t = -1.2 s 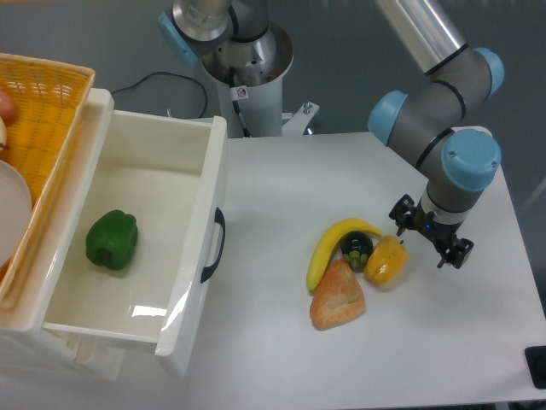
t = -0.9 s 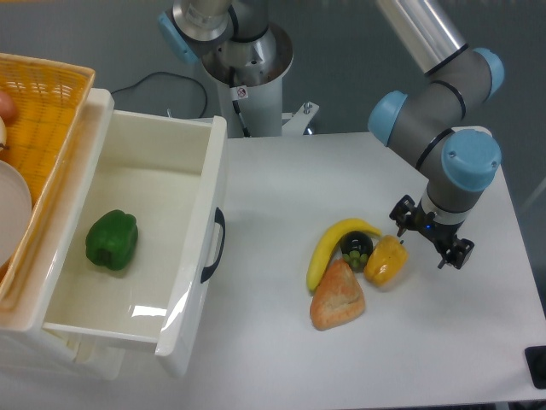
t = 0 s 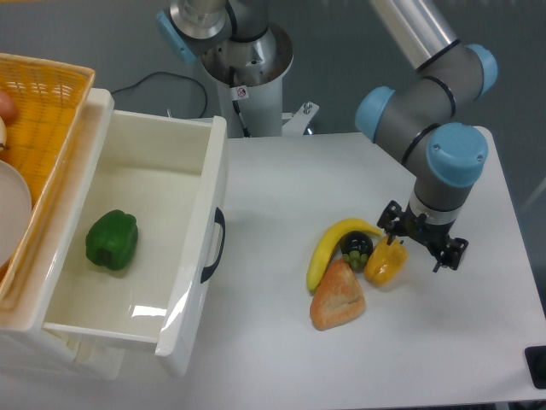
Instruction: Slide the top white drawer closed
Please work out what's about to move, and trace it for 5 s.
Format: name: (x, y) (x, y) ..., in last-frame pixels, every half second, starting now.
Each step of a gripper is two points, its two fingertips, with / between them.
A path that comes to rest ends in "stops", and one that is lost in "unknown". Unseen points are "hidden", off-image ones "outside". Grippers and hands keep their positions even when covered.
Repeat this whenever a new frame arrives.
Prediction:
white drawer with black handle: (139, 236) (139, 236) (139, 236) (139, 236) (139, 236) (139, 236) (139, 236) (139, 236) (137, 235) (134, 234) (128, 233)
gripper: (437, 266)/(395, 241) (396, 265)/(351, 244) (340, 265)/(310, 254) (289, 262)/(283, 259) (266, 252)/(264, 251) (249, 247)/(247, 246) (239, 242)/(237, 241) (234, 239)/(232, 238) (231, 236)/(229, 235) (226, 233)/(224, 232) (219, 231)/(217, 230)

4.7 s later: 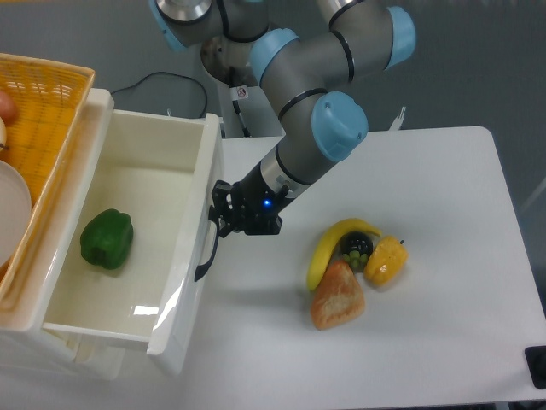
white drawer with black handle: (133, 234) (125, 232) (114, 230) (105, 227) (92, 225) (81, 224) (71, 222) (59, 221) (50, 220) (48, 220) (45, 220)
green bell pepper: (107, 239) (99, 237) (89, 236) (79, 234) (66, 233) hidden hidden hidden hidden hidden hidden
gripper: (223, 232)/(221, 231) (215, 230)/(213, 228) (203, 226)/(201, 225) (194, 223)/(191, 221) (180, 221)/(177, 218) (169, 218)/(166, 216) (159, 216)/(155, 213) (147, 210)/(144, 207) (137, 208)/(134, 205) (133, 208)/(129, 205) (159, 215)/(151, 209)

